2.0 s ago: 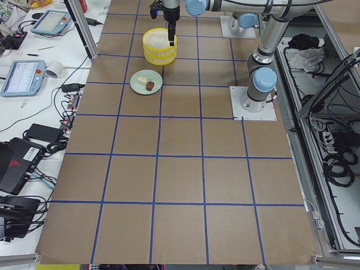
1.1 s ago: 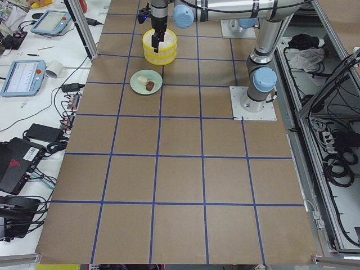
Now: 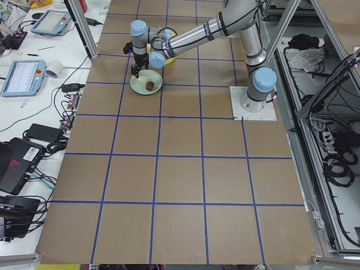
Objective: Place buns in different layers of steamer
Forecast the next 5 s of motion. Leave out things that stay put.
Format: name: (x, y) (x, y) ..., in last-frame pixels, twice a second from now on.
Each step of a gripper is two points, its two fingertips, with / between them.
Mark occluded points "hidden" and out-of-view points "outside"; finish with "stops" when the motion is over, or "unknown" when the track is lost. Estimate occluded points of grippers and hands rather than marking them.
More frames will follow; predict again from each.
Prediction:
white bun: (142, 80) (142, 80) (142, 80) (143, 80) (144, 78) (145, 72) (146, 66) (148, 63) stops
robot's left gripper: (138, 78)/(147, 70) (143, 84)/(151, 75) (141, 85)/(150, 77) (141, 86)/(149, 79) (143, 82)/(146, 78) (142, 75)/(143, 73) (144, 69)/(145, 68) (147, 63)/(148, 62) (148, 63)/(149, 62) (150, 65)/(151, 64) (149, 66)/(150, 65)
robot's right gripper: outside outside outside outside outside outside outside outside outside (165, 18)/(165, 10) (161, 29)/(162, 21)

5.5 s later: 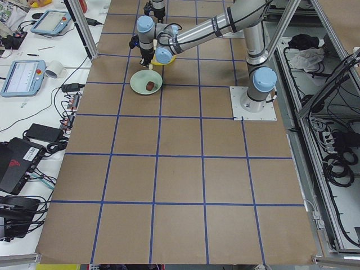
white bun: (149, 66) (149, 66) (149, 66) (151, 59) (154, 50) (156, 44) (157, 46) (158, 47) (159, 47) (159, 47) hidden
yellow steamer layer: (160, 42) (160, 38) (160, 34) hidden hidden hidden hidden hidden hidden hidden hidden
robot's left gripper: (148, 68)/(149, 67) (148, 68)/(149, 67) (148, 68)/(149, 67) (148, 66)/(149, 65) (151, 52)/(152, 51) (156, 46)/(157, 44) (157, 48)/(160, 41) (156, 49)/(161, 38) (156, 49)/(161, 38) (151, 52)/(156, 43) (142, 67)/(151, 59)
robot's right gripper: (162, 35)/(162, 28) (162, 33)/(162, 31) (160, 27)/(161, 26) (167, 1)/(167, 1) outside outside outside outside outside outside outside

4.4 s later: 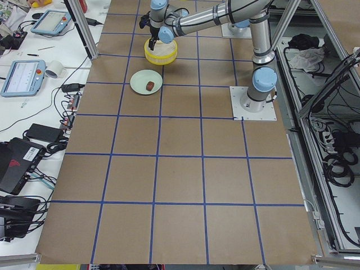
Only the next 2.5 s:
yellow steamer layer: hidden hidden (164, 18) (163, 30) (162, 37) (161, 40)
robot's left gripper: (152, 51)/(157, 41) (143, 65)/(151, 57) (144, 79)/(154, 72) (146, 86)/(156, 79) (147, 89)/(156, 82) (149, 89)/(154, 85)
robot's right gripper: outside outside (163, 13)/(163, 12) (163, 25)/(163, 25) (162, 29)/(163, 28) (161, 31)/(161, 30)

